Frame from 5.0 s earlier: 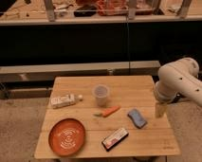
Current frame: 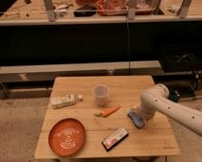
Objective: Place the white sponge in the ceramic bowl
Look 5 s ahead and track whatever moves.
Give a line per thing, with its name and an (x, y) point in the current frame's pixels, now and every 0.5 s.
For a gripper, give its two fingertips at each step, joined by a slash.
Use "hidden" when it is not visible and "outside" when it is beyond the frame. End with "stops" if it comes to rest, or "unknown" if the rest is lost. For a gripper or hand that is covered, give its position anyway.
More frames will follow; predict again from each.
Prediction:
blue-grey sponge: (137, 119) (135, 119) (133, 119) (130, 120) (128, 120) (125, 120) (123, 121) (121, 121) (118, 121) (116, 122) (114, 122)
robot's right gripper: (146, 129)/(130, 113) (147, 131)/(130, 115) (147, 132)/(130, 116) (147, 132)/(130, 117) (145, 132)/(131, 119) (141, 129)/(134, 123) (138, 127)/(136, 126) (136, 127)/(134, 126) (133, 127)/(131, 126) (127, 127)/(125, 126) (117, 127)/(115, 125)

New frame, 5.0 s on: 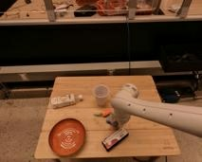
blue-grey sponge: (114, 122) (110, 123) (105, 124) (101, 125) (97, 126) (93, 127) (89, 127) (85, 128) (81, 129) (77, 130) (73, 131)
orange ceramic bowl: (67, 137) (65, 138) (64, 139) (62, 139) (60, 140) (59, 141) (57, 142) (55, 143) (54, 143) (52, 144) (50, 145)
robot's right gripper: (117, 127)/(115, 125) (109, 128)/(107, 126) (102, 129)/(100, 128) (95, 130)/(93, 129) (88, 133)/(86, 132) (87, 136)/(84, 135) (84, 139)/(81, 138) (81, 139)/(79, 139) (79, 140)/(76, 139) (76, 140)/(74, 139) (75, 138)/(73, 137)

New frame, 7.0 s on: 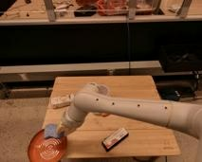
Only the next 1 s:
blue-grey sponge: (53, 131) (48, 134) (45, 133)
robot's right gripper: (62, 136)/(59, 136) (58, 137)/(55, 137) (56, 136)/(52, 135)

